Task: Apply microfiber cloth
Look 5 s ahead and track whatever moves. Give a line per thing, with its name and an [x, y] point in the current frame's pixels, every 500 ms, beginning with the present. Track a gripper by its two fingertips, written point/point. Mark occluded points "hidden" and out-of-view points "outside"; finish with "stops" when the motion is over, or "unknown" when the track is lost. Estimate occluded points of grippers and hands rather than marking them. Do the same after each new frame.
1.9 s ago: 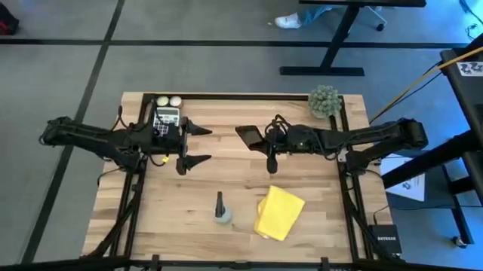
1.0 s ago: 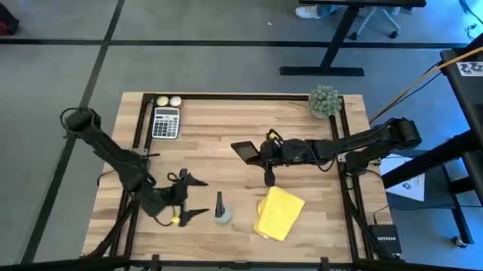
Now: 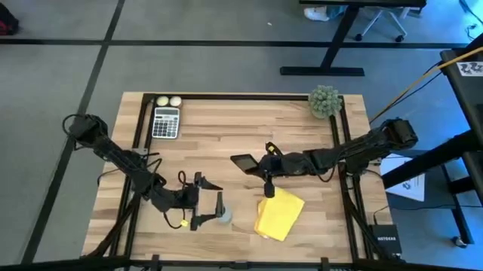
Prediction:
black smartphone: [247, 165] [237, 167] [227, 169] [222, 170] [222, 171] [222, 170] [224, 166] [227, 162] [231, 160] stops
spray bottle with black nozzle: [222, 211] [222, 211] [222, 211] [222, 210] [222, 210] [222, 209] [217, 208] [212, 207] [205, 207] stops
left gripper: [223, 189]/[219, 215] [225, 189]/[222, 215] [227, 189]/[225, 215] [227, 190]/[226, 214] [227, 192]/[226, 212] [226, 193]/[225, 210] [222, 192]/[221, 211] [217, 190]/[215, 212] [211, 190]/[209, 212] [211, 191]/[208, 212] [207, 191]/[202, 215]
right gripper: [245, 171]/[247, 173] [235, 173]/[236, 175] [224, 175]/[226, 178] [220, 176]/[222, 179] [220, 177]/[221, 179] [220, 176]/[222, 178] [223, 171]/[224, 174] [226, 167]/[228, 170] [232, 166]/[234, 169] stops

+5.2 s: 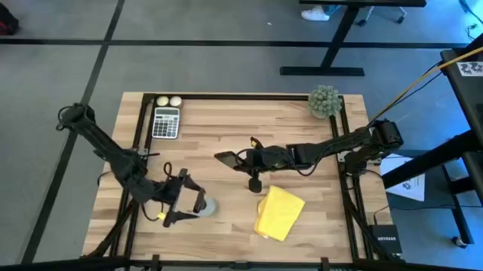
black smartphone: [231, 161] [237, 163] [248, 168] [253, 166] [254, 168] [253, 173] [254, 174] [254, 173] [254, 172] stops
left gripper: [205, 191]/[199, 217] [192, 165]/[193, 189] [188, 136]/[198, 154] [204, 133]/[214, 149] [237, 139]/[242, 157] [247, 153]/[248, 168] [249, 160]/[248, 169] stops
right gripper: [232, 166]/[234, 169] [240, 170]/[242, 172] [251, 176]/[254, 175] [255, 175]/[258, 174] [257, 177]/[260, 175] [257, 181]/[260, 179] [260, 181]/[263, 179] [259, 181]/[264, 178] [259, 181]/[266, 176] [266, 182]/[274, 174] [285, 190]/[291, 182]

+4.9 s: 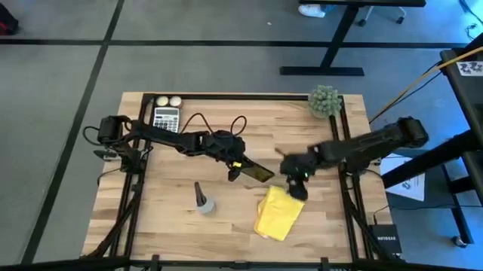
black smartphone: [257, 170] [259, 170] [261, 170] hidden [263, 168] hidden [265, 167] [266, 169] [267, 172] [265, 170] [264, 168]
yellow microfiber cloth: [278, 213] [274, 198] [270, 182] [265, 173] [266, 174] [268, 170] [286, 168] [291, 169] [297, 170] [274, 176] [258, 182]
left gripper: [249, 163]/[248, 168] [252, 164]/[251, 169] [256, 165]/[254, 170] stops
right gripper: [286, 191]/[293, 182] [281, 186]/[285, 180] [276, 181]/[278, 177] [267, 176]/[269, 173] [266, 178]/[268, 175] [267, 175]/[270, 172] [280, 171]/[283, 168] [284, 172]/[287, 169] [288, 172]/[291, 170] [271, 178]/[274, 175] [259, 182]/[262, 179]

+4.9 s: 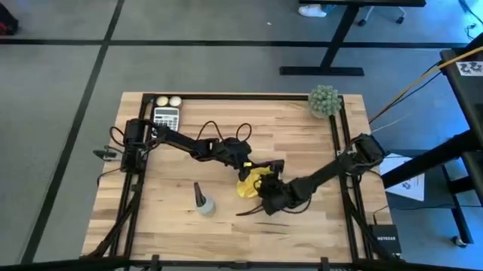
black smartphone: [264, 168] hidden hidden [266, 171] [266, 176] hidden [268, 178] hidden [266, 172] [270, 177] [271, 181]
yellow microfiber cloth: [257, 181] [262, 182] [266, 181] [278, 180] [287, 177] [271, 170] [309, 175] [266, 177] [287, 175] [295, 189] [306, 198]
left gripper: [257, 166]/[257, 170] [257, 168]/[257, 172] [258, 168]/[257, 173] [258, 169]/[257, 174] [257, 171]/[257, 176] [257, 166]/[257, 171] [258, 174]/[257, 178] [257, 172]/[257, 176] [258, 169]/[257, 174] [263, 174]/[262, 178] [264, 178]/[263, 181]
right gripper: [258, 182]/[260, 179] [263, 183]/[266, 181] [266, 182]/[269, 180] [274, 181]/[277, 178] [283, 180]/[286, 178] [269, 173]/[272, 171] [301, 179]/[304, 177] [271, 178]/[274, 176] [282, 178]/[285, 175] [301, 189]/[303, 187] [315, 198]/[316, 195]

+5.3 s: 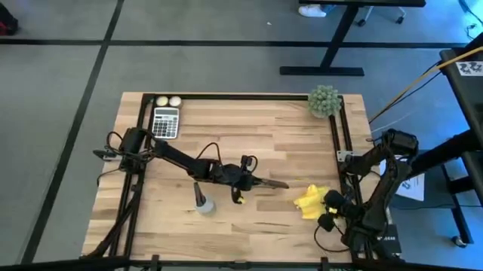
black smartphone: [270, 183] [276, 187] [281, 192] [283, 196] [279, 198] [283, 191] [280, 156] [276, 137] [275, 134] [255, 119] [223, 108]
yellow microfiber cloth: [315, 202] [318, 205] [320, 209] stops
left gripper: [263, 180]/[263, 184] [267, 183]/[266, 187] [271, 187]/[270, 191] [272, 190]/[270, 194] [270, 193]/[268, 197] [263, 174]/[262, 183] [266, 158]/[268, 167] [267, 135]/[268, 141] [266, 126]/[267, 131] [249, 111]/[251, 116] [221, 102]/[223, 107]
right gripper: [321, 202]/[323, 199] [308, 202]/[311, 195] [294, 202]/[299, 191] [285, 206]/[289, 194] [283, 203]/[285, 198] [288, 195]/[290, 192] [287, 164]/[289, 162] [285, 149]/[288, 147] [282, 148]/[287, 143] [275, 158]/[278, 151] [264, 174]/[266, 164]

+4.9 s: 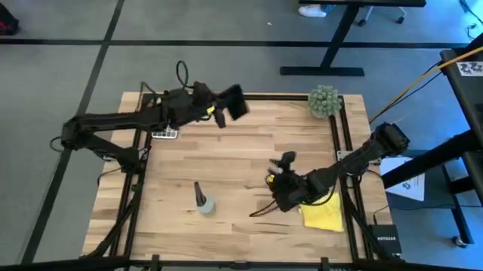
black smartphone: [235, 103] [177, 129] [165, 160] [179, 186] [185, 190] [187, 191] [198, 194] [195, 187] [192, 181] [192, 176] [195, 173]
left gripper: [232, 96]/[234, 102] [176, 122]/[179, 127] [165, 158]/[167, 163] [179, 183]/[181, 188] [184, 187]/[187, 191] [187, 188]/[189, 192] [197, 191]/[198, 196] [194, 184]/[197, 189] [191, 178]/[193, 183] [191, 173]/[193, 178] [194, 170]/[196, 175]
right gripper: [268, 169]/[270, 160] [248, 193]/[248, 181] [239, 198]/[240, 183] [235, 201]/[232, 185] [227, 195]/[224, 179] [233, 204]/[227, 189] [230, 207]/[227, 191] [221, 203]/[219, 187] [215, 208]/[214, 186] [208, 212]/[210, 187] [202, 212]/[207, 187]

